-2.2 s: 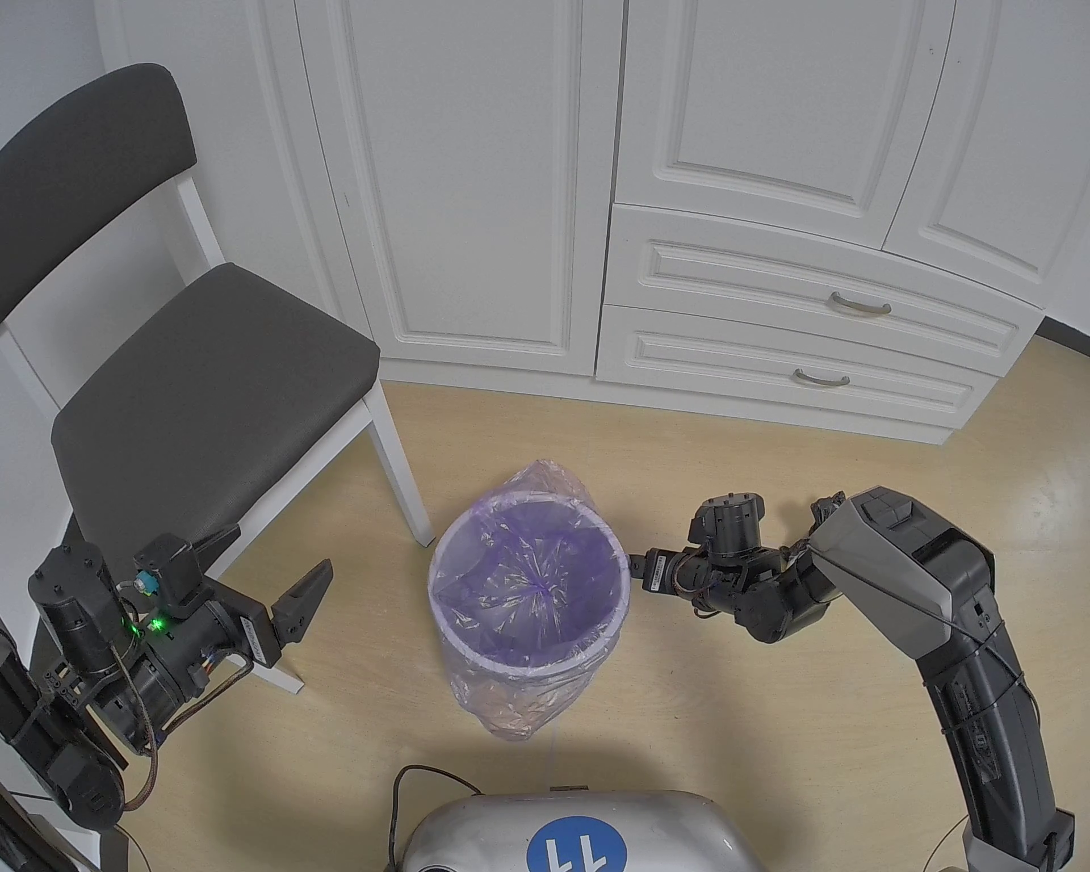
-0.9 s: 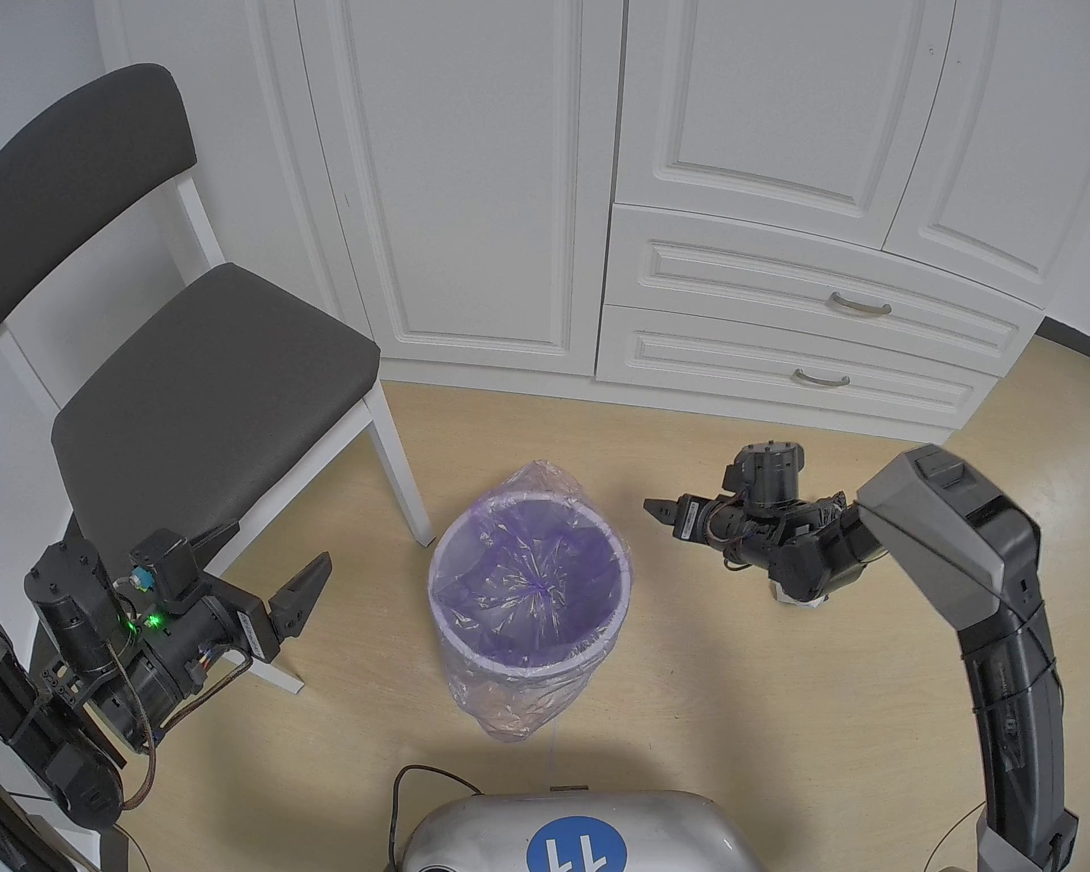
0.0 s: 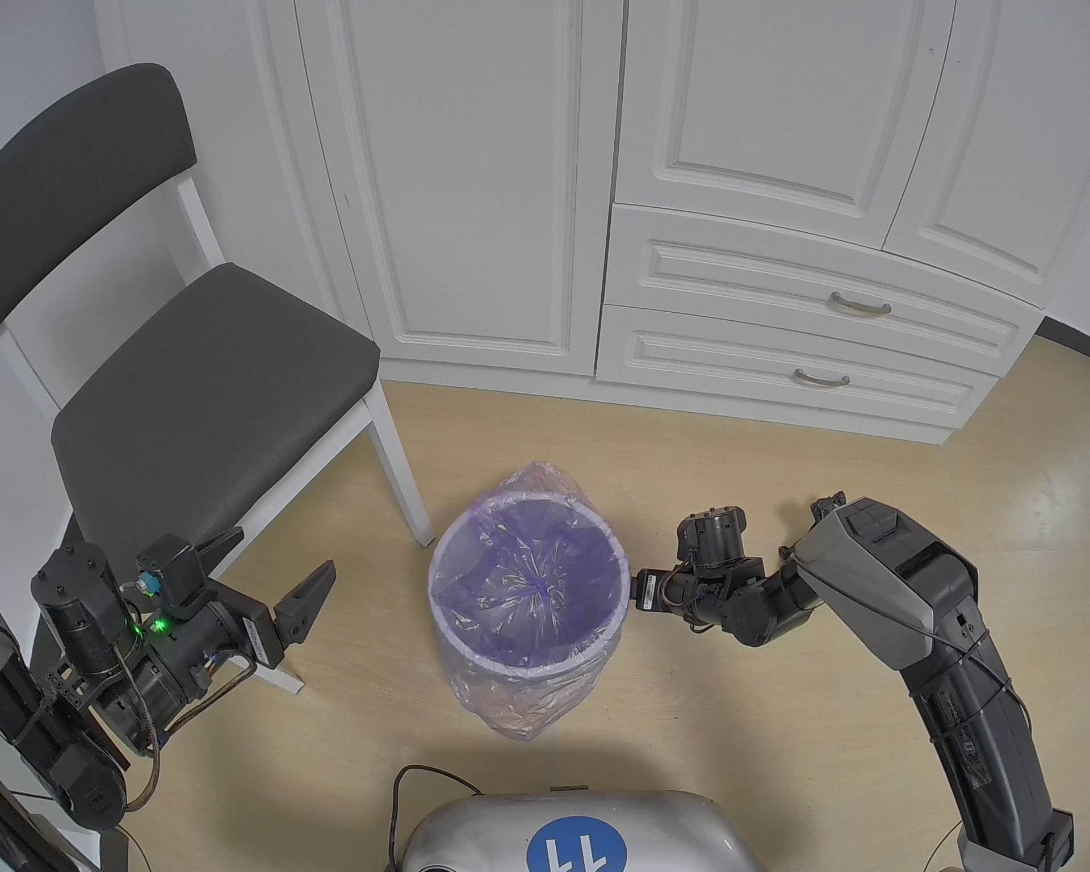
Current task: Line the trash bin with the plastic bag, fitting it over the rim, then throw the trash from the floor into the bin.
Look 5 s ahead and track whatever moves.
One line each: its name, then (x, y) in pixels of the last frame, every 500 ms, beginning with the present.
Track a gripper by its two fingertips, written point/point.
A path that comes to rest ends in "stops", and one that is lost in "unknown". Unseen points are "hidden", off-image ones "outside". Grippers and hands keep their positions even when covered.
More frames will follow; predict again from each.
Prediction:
robot's left gripper: (241, 534)/(329, 566) (247, 542)/(335, 575) (250, 547)/(339, 584) (250, 551)/(339, 591) (251, 562)/(338, 598) (262, 568)/(349, 607) (257, 559)/(346, 605) (239, 534)/(331, 584) (233, 524)/(325, 573) stops
robot's right gripper: (616, 584)/(675, 588) (620, 586)/(680, 589) (680, 577)/(746, 567) (747, 577)/(817, 563) (800, 525)/(867, 519) (805, 528)/(873, 519) (858, 525)/(926, 511) (831, 492)/(894, 505) (817, 507)/(869, 532) (815, 515)/(861, 540) (805, 558)/(852, 578)

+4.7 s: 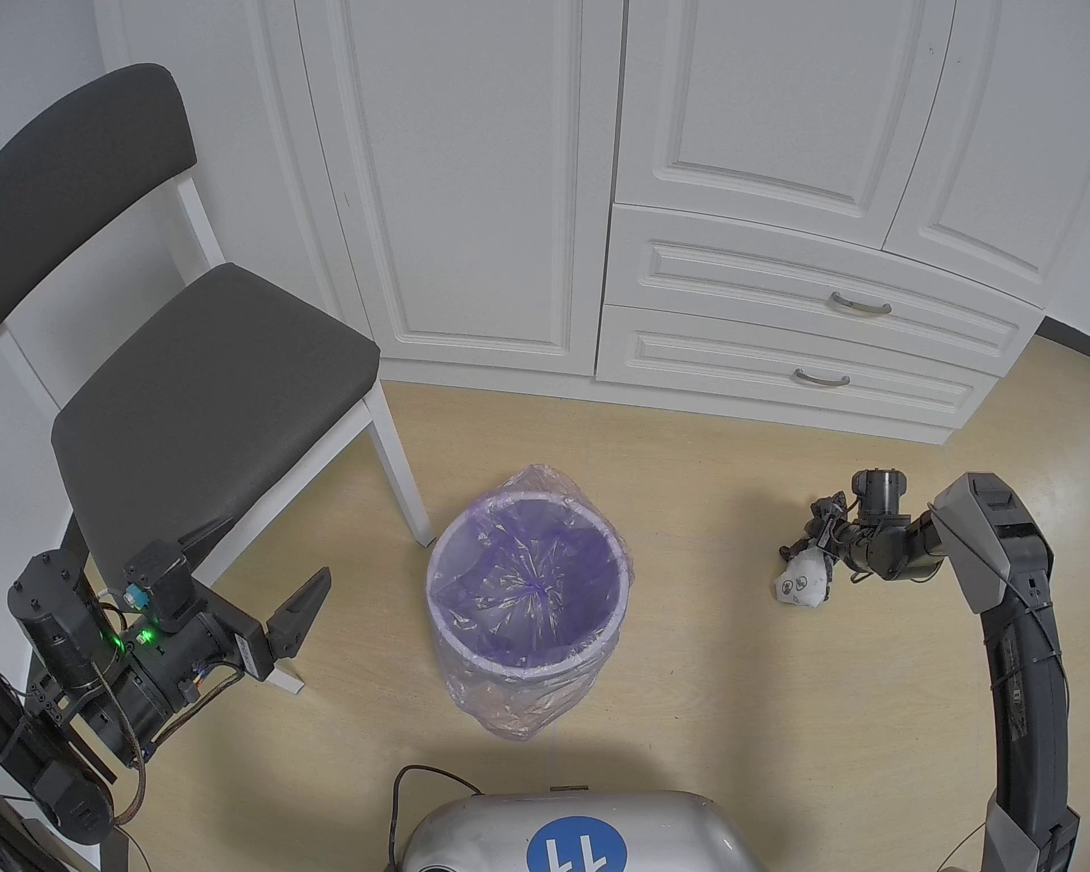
crumpled black and white trash: (812, 550) (812, 550) (812, 550) (812, 550) (813, 548) (813, 542) (814, 536) (793, 500) (738, 438) (649, 450) (574, 497)
robot's left gripper: (231, 522)/(324, 572) (232, 525)/(325, 576) (232, 528)/(326, 584) (223, 520)/(318, 579) (220, 514)/(317, 576) (222, 516)/(319, 579) (214, 508)/(312, 571) (214, 508)/(312, 572) (212, 506)/(310, 570) (206, 500)/(305, 567) (196, 493)/(296, 559)
robot's right gripper: (812, 530)/(858, 554) (797, 573)/(845, 591) (784, 586)/(835, 597) (786, 586)/(836, 596) (784, 574)/(833, 585) (808, 581)/(812, 582) (810, 567)/(814, 568) (797, 544)/(802, 544) (735, 495)/(742, 494) (664, 494)/(673, 491) (572, 594)/(580, 589)

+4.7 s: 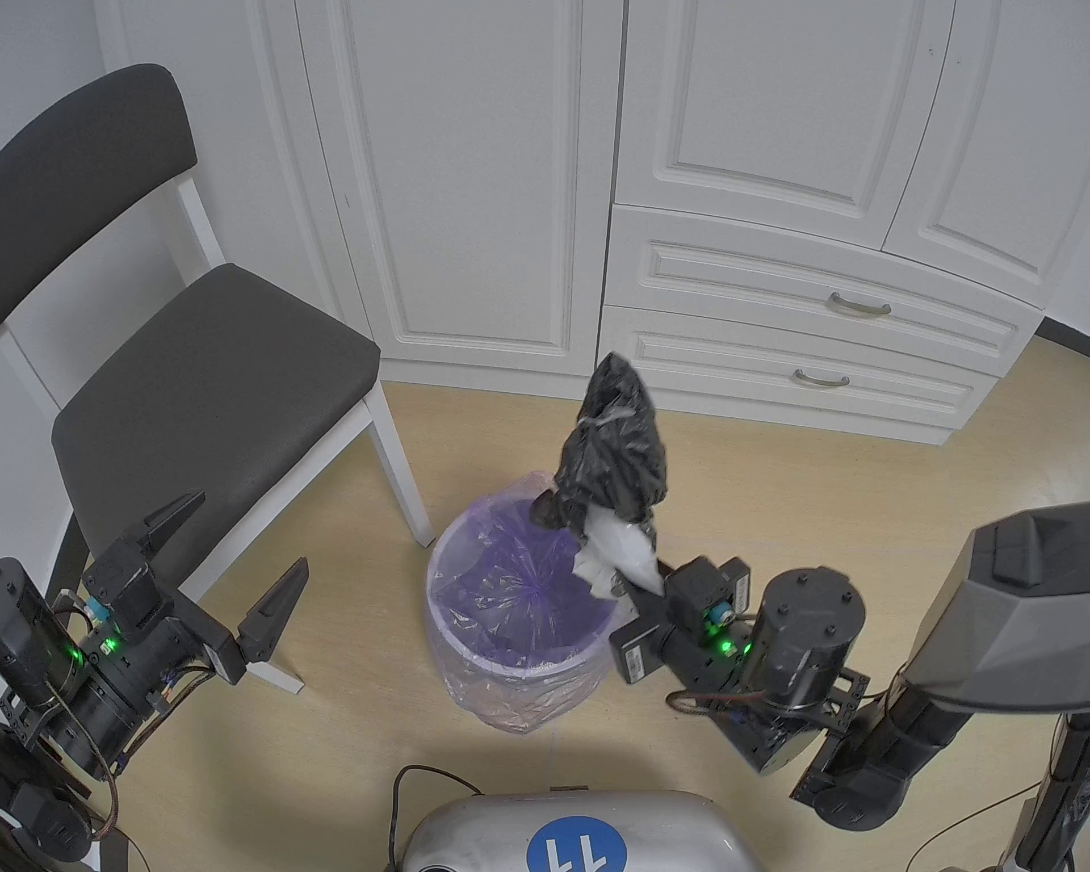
crumpled black and white trash: (610, 477) (550, 511) (520, 538) (532, 550) (534, 546) (512, 531) (480, 519) (501, 518) (523, 523) (521, 538) (519, 553)
robot's right gripper: (622, 556)/(630, 551) (539, 599)/(547, 595) (516, 600)/(523, 598) (527, 610)/(534, 608) (529, 604)/(536, 603) (502, 578)/(508, 577) (470, 566)/(477, 565) (494, 569)/(501, 567) (521, 578)/(528, 576) (528, 589)/(534, 586) (521, 619)/(527, 616)

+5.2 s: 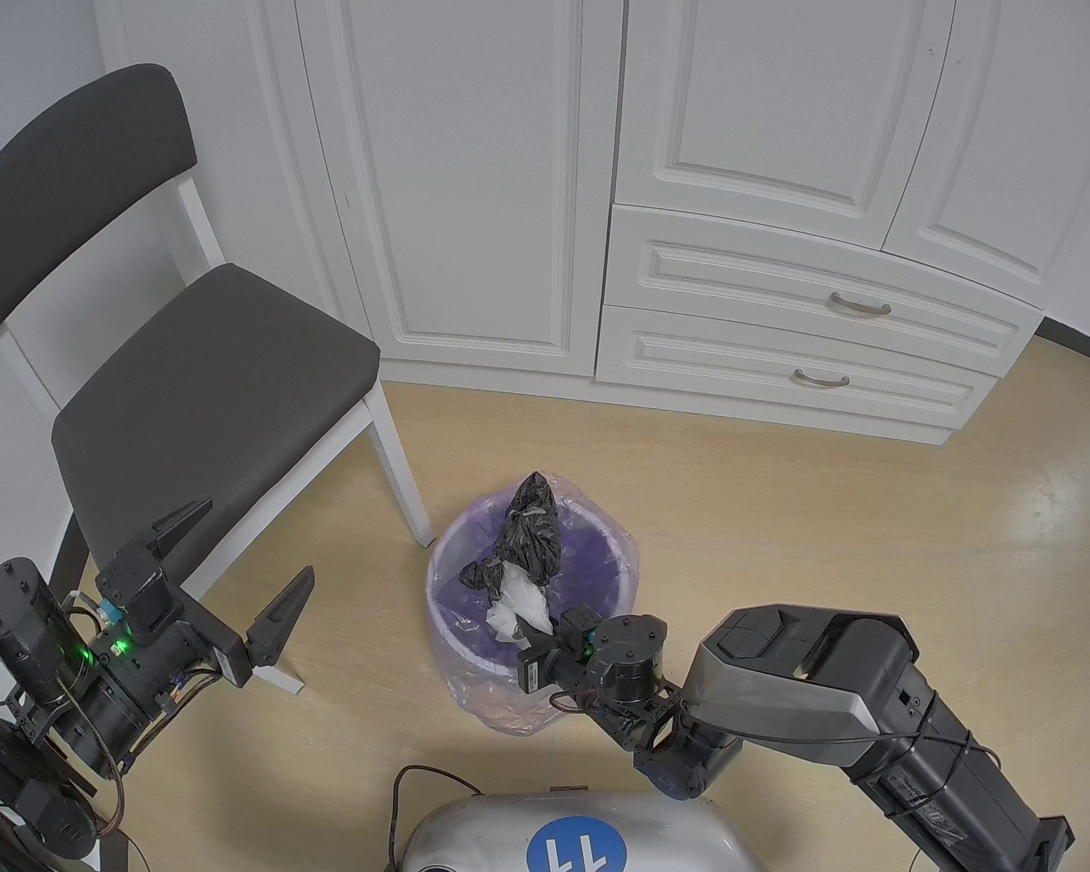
crumpled black and white trash: (518, 559) (522, 544) (524, 532) (519, 554) (513, 589) (514, 589) (514, 589) (515, 590) (519, 592) (525, 591) (529, 590)
robot's right gripper: (521, 614)/(527, 611) (518, 594)/(524, 592) (517, 583)/(523, 581) (487, 588)/(550, 570) (484, 586)/(556, 566) (503, 600)/(579, 562) (486, 581)/(559, 538) (463, 552)/(531, 509) (479, 541)/(511, 521) (507, 531)/(510, 529) (526, 547)/(529, 545)

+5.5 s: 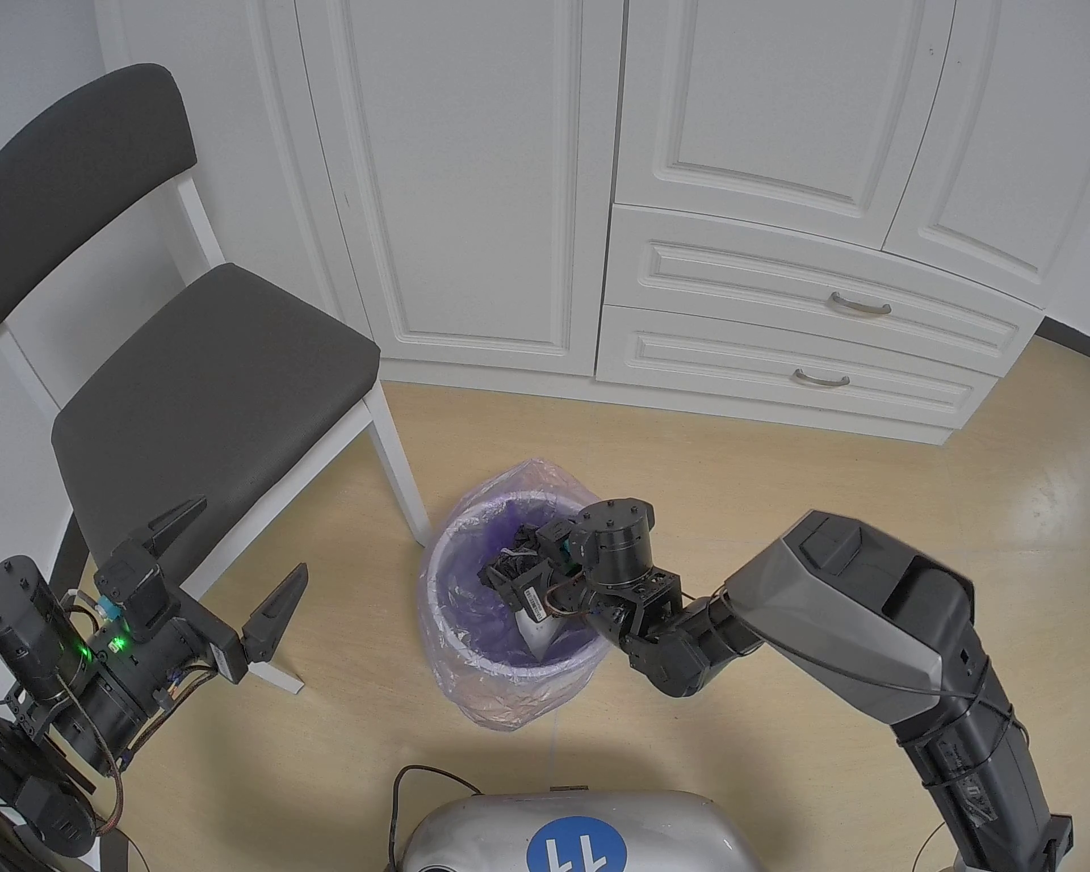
robot's left gripper: (203, 502)/(301, 568) (200, 500)/(298, 564) (155, 399)/(246, 418) (118, 374)/(199, 373) (14, 322)/(81, 298) outside outside outside (7, 694)/(73, 731) (38, 730)/(109, 757) (45, 730)/(119, 765)
robot's right gripper: (495, 570)/(563, 524) (552, 507)/(634, 466) (736, 422)/(823, 405) (908, 320)/(985, 340) outside outside outside outside outside outside (1039, 716)/outside

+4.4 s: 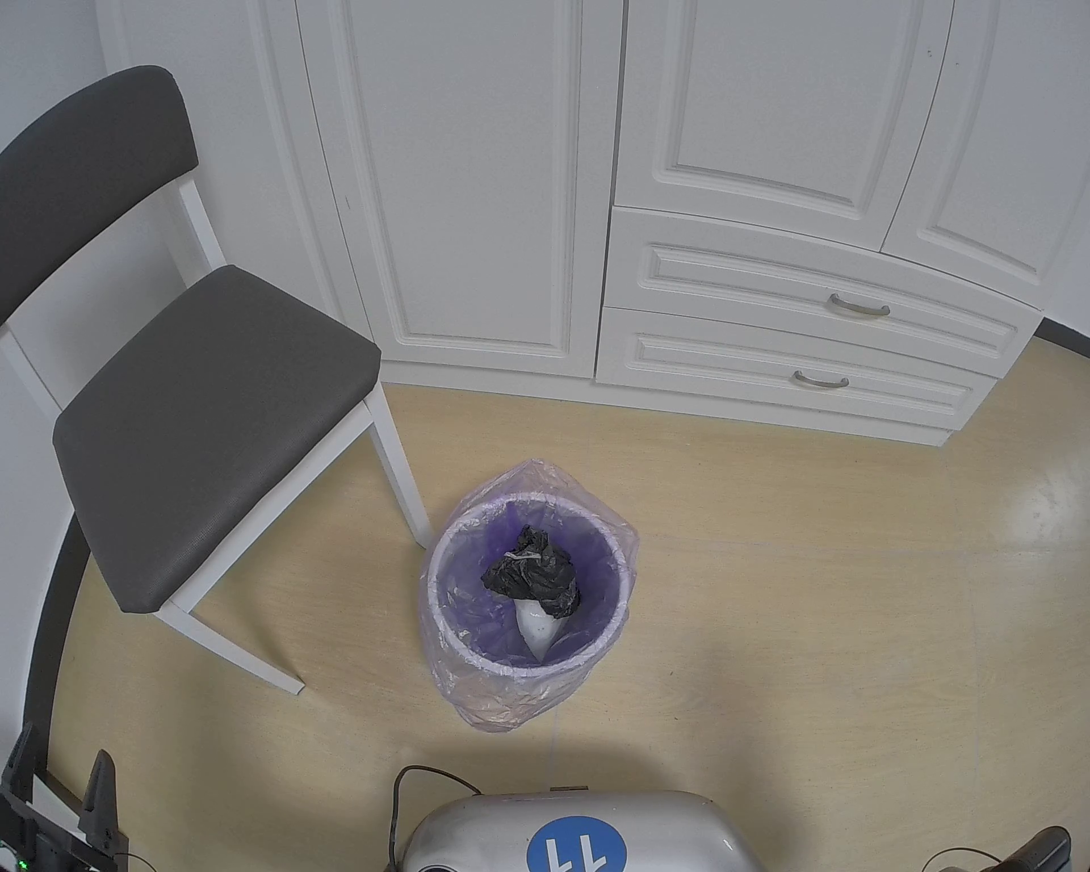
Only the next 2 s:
robot's left gripper: (35, 727)/(104, 753) (45, 730)/(119, 765) stops
robot's right gripper: outside (1052, 703)/outside (1028, 728)/outside (1010, 747)/(1070, 704) unknown

